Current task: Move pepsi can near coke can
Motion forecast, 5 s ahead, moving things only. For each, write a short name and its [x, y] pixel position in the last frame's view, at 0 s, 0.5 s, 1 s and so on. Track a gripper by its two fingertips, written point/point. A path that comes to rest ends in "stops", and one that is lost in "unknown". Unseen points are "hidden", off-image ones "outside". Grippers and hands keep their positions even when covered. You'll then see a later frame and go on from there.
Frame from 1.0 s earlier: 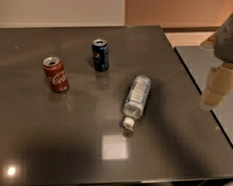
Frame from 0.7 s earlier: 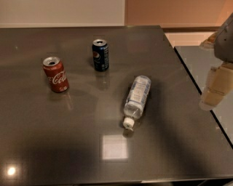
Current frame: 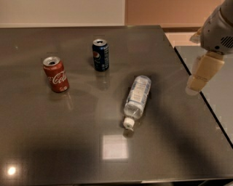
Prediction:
robot gripper: [192, 92]/[192, 80] [175, 82]/[175, 72] [158, 73]/[158, 64] [139, 69]/[140, 60] [120, 65]/[122, 56] [109, 63]/[112, 54] [102, 62]/[104, 53] [97, 61]/[100, 52] [94, 60]/[97, 51] [96, 57]/[98, 51] [97, 57]/[99, 51]

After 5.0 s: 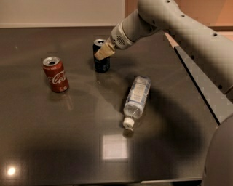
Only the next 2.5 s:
blue pepsi can: [102, 56] [95, 59] [86, 64] [78, 68] [75, 74] [75, 76]
robot gripper: [97, 57]/[99, 51] [91, 61]/[92, 54] [83, 67]/[84, 58] [76, 71]/[77, 63] [73, 76]/[74, 68] [73, 79]/[74, 68]

